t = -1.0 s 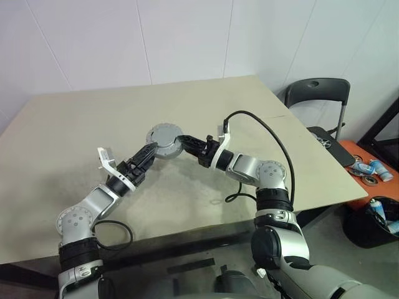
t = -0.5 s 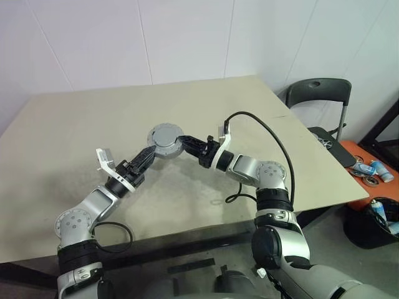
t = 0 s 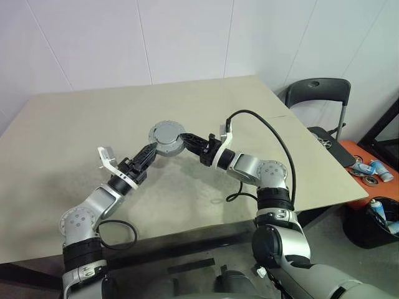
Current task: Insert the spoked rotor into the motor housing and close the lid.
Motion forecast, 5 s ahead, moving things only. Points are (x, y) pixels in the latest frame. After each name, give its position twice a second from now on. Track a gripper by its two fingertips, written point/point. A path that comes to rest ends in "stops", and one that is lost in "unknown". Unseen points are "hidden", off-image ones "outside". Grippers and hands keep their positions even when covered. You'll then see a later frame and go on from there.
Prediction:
gray round motor housing with lid: (168, 138) (169, 133) (170, 131) (171, 130) (171, 130) (167, 130) (163, 130) (161, 132) (150, 137) (124, 146) (99, 154)
left gripper: (156, 143)/(155, 154) (157, 137)/(157, 150) (158, 135)/(157, 147) (159, 134)/(158, 146) (159, 133)/(158, 146) (155, 131)/(154, 144) (149, 128)/(147, 141) (147, 128)/(145, 141) (136, 133)/(135, 145) (110, 142)/(111, 154) (85, 151)/(87, 163)
right gripper: (180, 135)/(183, 145) (181, 130)/(185, 141) (182, 128)/(186, 139) (183, 127)/(186, 138) (182, 128)/(186, 139) (179, 131)/(182, 141) (175, 132)/(178, 141) (176, 130)/(179, 140) (175, 126)/(179, 136) (174, 128)/(178, 139) (172, 131)/(177, 143)

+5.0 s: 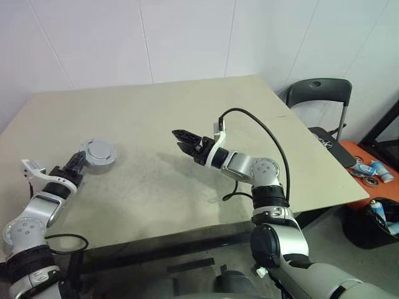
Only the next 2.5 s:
gray round motor housing with lid: (99, 154) (94, 164) (91, 167) stops
left gripper: (85, 151)/(87, 163) (52, 153)/(53, 162) (25, 142)/(25, 151) (106, 137)/(103, 144) (152, 150)/(142, 149) (150, 153)/(137, 148)
right gripper: (172, 131)/(177, 143) (171, 132)/(177, 144) (171, 134)/(177, 145) (184, 135)/(189, 143) (193, 151)/(202, 149) (192, 161)/(204, 153)

